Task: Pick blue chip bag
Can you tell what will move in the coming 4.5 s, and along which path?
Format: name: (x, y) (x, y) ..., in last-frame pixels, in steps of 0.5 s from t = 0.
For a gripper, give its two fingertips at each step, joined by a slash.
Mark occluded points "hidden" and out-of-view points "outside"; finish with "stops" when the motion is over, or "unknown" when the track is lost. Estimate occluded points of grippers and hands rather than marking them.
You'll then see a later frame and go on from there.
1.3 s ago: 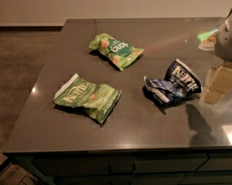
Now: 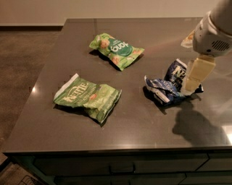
blue chip bag: (174, 85) (174, 85) (174, 85) (174, 85) (173, 87) (173, 88) (173, 82) (174, 71) (173, 53) (170, 41)
robot gripper: (182, 45)/(185, 94) (178, 50)/(184, 95) (174, 55)/(183, 97) (171, 60)/(184, 100) (169, 67)/(183, 101) (170, 74)/(179, 97) (175, 72)/(178, 83) (178, 61)/(180, 71) (178, 45)/(180, 54) (174, 34)/(176, 42)

